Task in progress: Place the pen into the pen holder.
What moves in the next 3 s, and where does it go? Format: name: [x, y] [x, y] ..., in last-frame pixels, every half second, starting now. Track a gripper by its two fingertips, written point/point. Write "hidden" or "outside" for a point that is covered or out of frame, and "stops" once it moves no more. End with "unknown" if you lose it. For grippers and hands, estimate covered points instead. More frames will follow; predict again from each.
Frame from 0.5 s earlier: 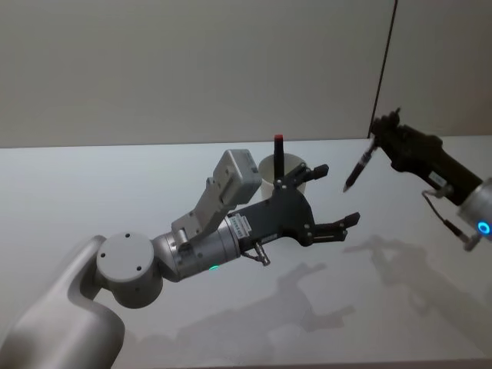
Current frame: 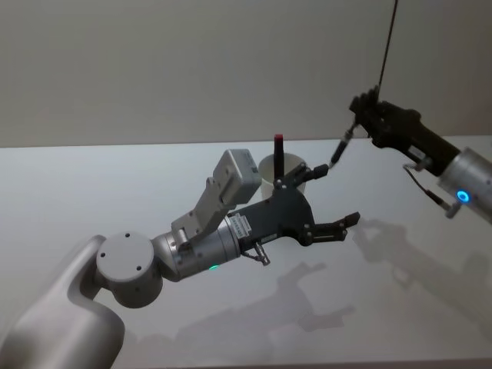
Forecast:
black and silver pen: [353, 128] [333, 126] [313, 123] [299, 131] [296, 155] [300, 164] [300, 164]
robot's right gripper: [353, 103]/[358, 101] [333, 95]/[337, 92] [311, 95]/[315, 92] [292, 102]/[297, 99] [282, 118]/[287, 115] [273, 127]/[291, 116] [272, 130]/[300, 112]

